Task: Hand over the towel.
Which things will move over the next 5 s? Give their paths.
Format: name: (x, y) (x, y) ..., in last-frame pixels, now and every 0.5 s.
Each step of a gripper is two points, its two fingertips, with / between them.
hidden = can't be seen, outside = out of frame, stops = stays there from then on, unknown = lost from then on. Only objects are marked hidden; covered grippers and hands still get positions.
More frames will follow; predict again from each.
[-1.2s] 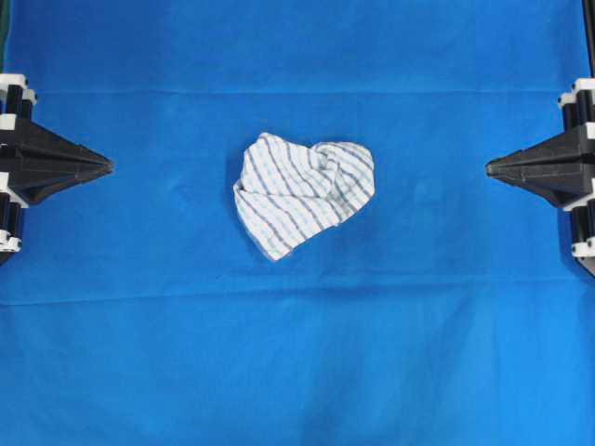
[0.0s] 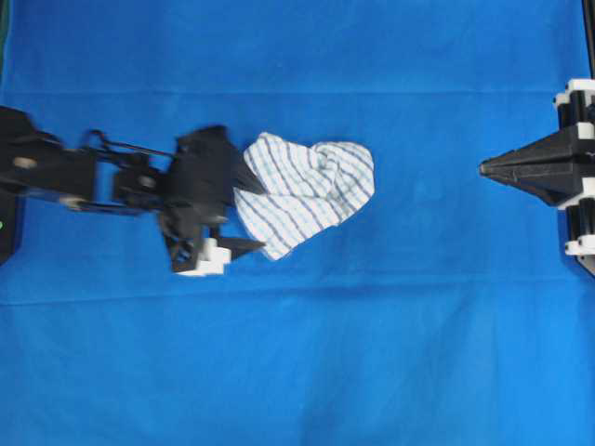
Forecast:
white towel with blue stripes: (301, 191) (303, 191) (309, 195) (310, 197) (284, 183) (284, 184) (282, 185) (238, 181) (230, 180) (261, 180) (332, 181)
left gripper: (264, 190)/(265, 244) (273, 192)/(278, 250) (274, 186)/(280, 230) (262, 175)/(267, 196) (229, 164)/(234, 188) (229, 164)/(234, 189) (230, 164)/(236, 189) (227, 167)/(234, 193) (230, 170)/(236, 197) (223, 162)/(223, 204) (188, 143)/(182, 212)
right gripper: (480, 166)/(480, 172) (472, 170)/(472, 175) (469, 171)/(469, 176) (470, 170)/(470, 176) (467, 169)/(467, 177) (439, 157)/(439, 191) (324, 150)/(323, 204) (260, 148)/(261, 207) (257, 155)/(258, 196) (295, 161)/(295, 185) (376, 157)/(376, 184)

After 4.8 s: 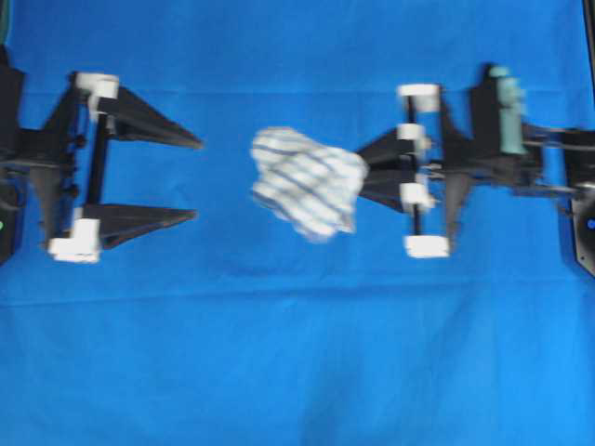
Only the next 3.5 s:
white towel with blue stripes: (309, 182) (373, 178) (346, 181) (319, 184) (304, 187) (305, 190) (306, 193) (307, 194)
left gripper: (203, 144)/(196, 214) (162, 140)/(155, 210) (162, 140)/(156, 210) (162, 140)/(156, 210) (164, 141)/(157, 210) (166, 142)/(159, 211) stops
right gripper: (351, 159)/(351, 184) (421, 152)/(421, 184) (377, 157)/(377, 183) (334, 162)/(332, 182) (320, 155)/(318, 177) (351, 132)/(347, 165) (382, 109)/(377, 154) (400, 95)/(394, 148)

